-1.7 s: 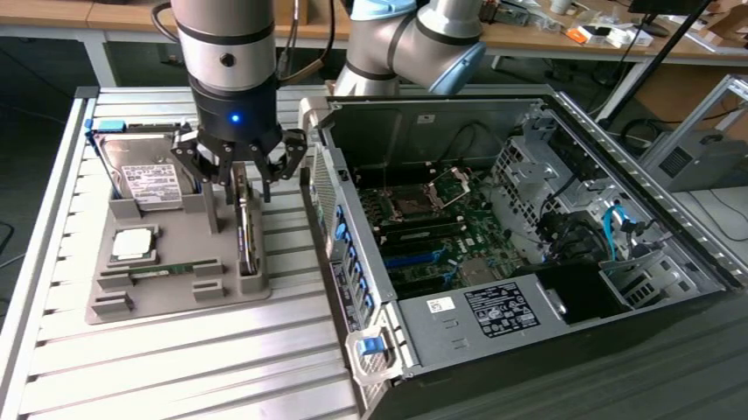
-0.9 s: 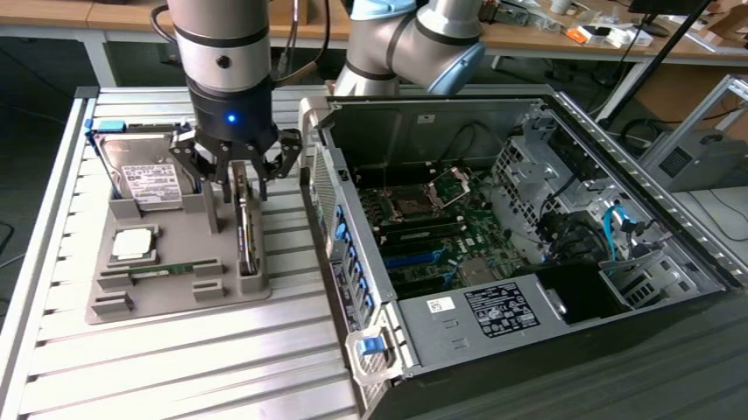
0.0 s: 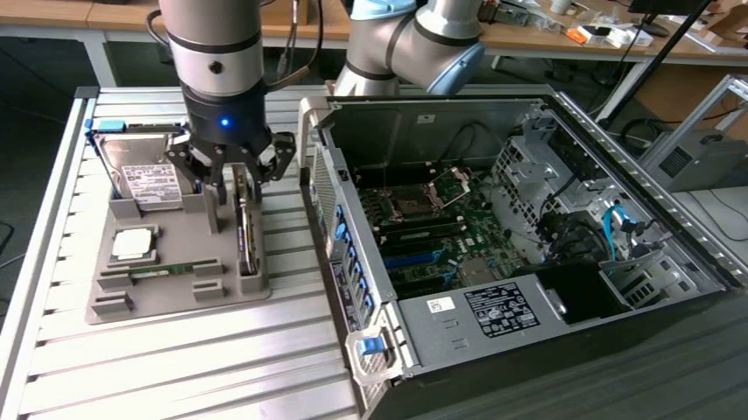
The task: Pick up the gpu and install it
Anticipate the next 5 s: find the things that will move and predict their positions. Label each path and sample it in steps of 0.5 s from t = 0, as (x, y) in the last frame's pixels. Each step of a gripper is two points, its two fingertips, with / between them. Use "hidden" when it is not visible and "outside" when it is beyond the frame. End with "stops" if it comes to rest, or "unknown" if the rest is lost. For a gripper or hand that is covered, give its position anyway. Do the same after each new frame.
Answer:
black two-finger gripper: (222, 204)/(258, 202) (222, 208)/(258, 205) (223, 212)/(258, 209) (223, 215)/(258, 212) (223, 217)/(258, 215) (224, 218)/(259, 216) (224, 220)/(259, 218) (224, 221)/(259, 219) (228, 222)/(255, 220) stops

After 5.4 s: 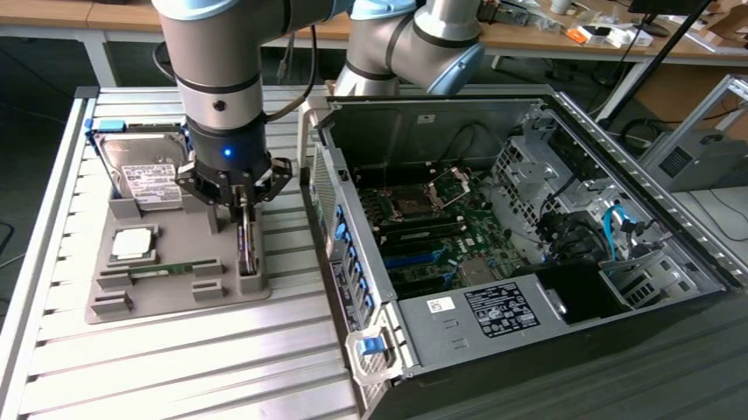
graphics card: (244, 228) (244, 228) (244, 227) (243, 225) (243, 224) (243, 222) (243, 221) (243, 218) (242, 215) (242, 212) (241, 209)
black two-finger gripper: (234, 222)/(251, 220) (234, 222)/(251, 220) (233, 221)/(251, 220) (233, 219)/(250, 218) (233, 218)/(250, 217) (233, 216)/(250, 215) (233, 214)/(250, 213) (232, 211)/(250, 210) (231, 208)/(249, 207) (230, 205)/(249, 204) (230, 201)/(248, 200)

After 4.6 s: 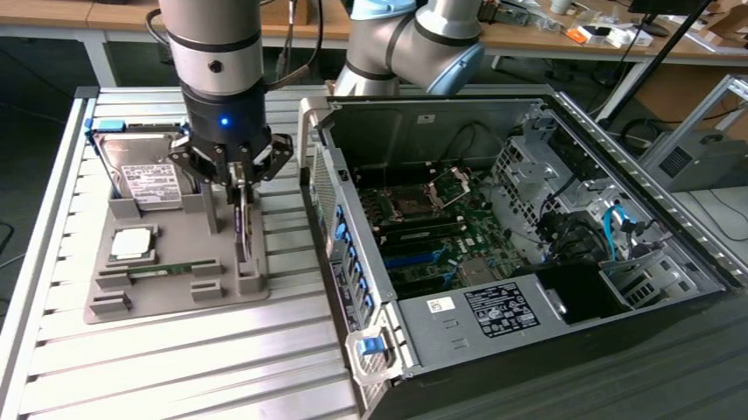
graphics card: (242, 211) (241, 208) (241, 205) (240, 202) (239, 199) (239, 195) (238, 190) (237, 184) (236, 178) (236, 174) (236, 169)
black two-finger gripper: (230, 204)/(249, 203) (230, 201)/(248, 199) (229, 197)/(248, 196) (228, 193)/(248, 192) (228, 189)/(248, 188) (227, 186)/(247, 184) (226, 180)/(247, 179) (226, 174)/(247, 173) (225, 167)/(246, 166) (224, 162)/(245, 161) (223, 157)/(245, 156)

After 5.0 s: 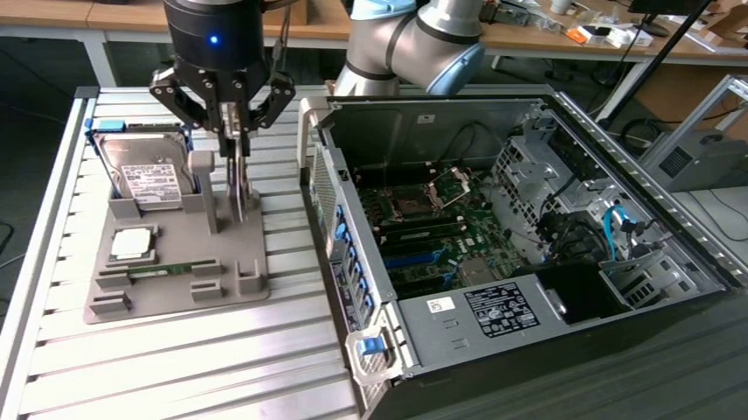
graphics card: (236, 169) (235, 163) (235, 158) (234, 152) (233, 146) (232, 139) (231, 132) (231, 124) (230, 119) (229, 118) (237, 122)
black two-finger gripper: (223, 157)/(245, 156) (223, 151)/(245, 150) (221, 145)/(244, 144) (221, 139)/(244, 138) (220, 132)/(243, 131) (219, 125)/(243, 124) (217, 117)/(242, 115) (217, 108)/(241, 107) (216, 104)/(241, 102) (215, 103)/(241, 102) (223, 106)/(249, 106)

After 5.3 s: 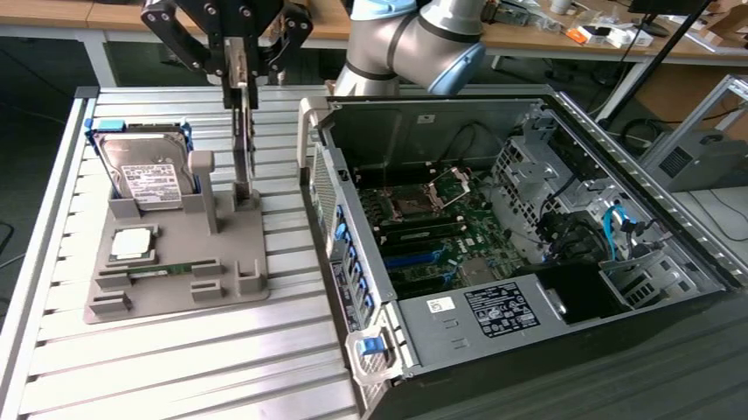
graphics card: (242, 125) (248, 128) (258, 133) (270, 136) (281, 138) (293, 140) (304, 142) (316, 144) (327, 146) (339, 148) (352, 149)
black two-finger gripper: (228, 108)/(254, 108) (234, 113)/(260, 113) (244, 118)/(270, 118) (256, 121)/(280, 121) (267, 124)/(292, 124) (279, 126)/(303, 126) (290, 128)/(314, 128) (302, 130)/(325, 130) (314, 131)/(337, 131) (327, 133)/(349, 133) (341, 134)/(363, 134)

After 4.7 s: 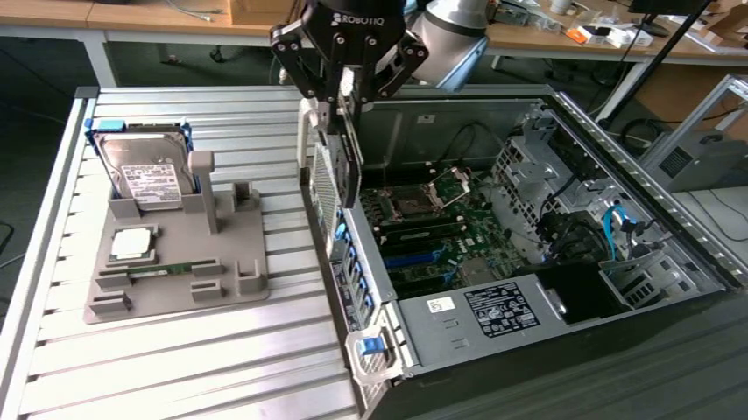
graphics card: (344, 148) (358, 149) (370, 149) (380, 149) (396, 150) (412, 151) (427, 152) (443, 153) (454, 154) (464, 155) (474, 156)
black two-finger gripper: (332, 133)/(354, 133) (347, 134)/(369, 134) (359, 134)/(381, 134) (369, 134)/(390, 134) (385, 136)/(406, 135) (402, 137)/(422, 136) (418, 138)/(437, 137) (434, 140)/(453, 138) (445, 141)/(463, 138) (455, 142)/(473, 139) (465, 143)/(482, 140)

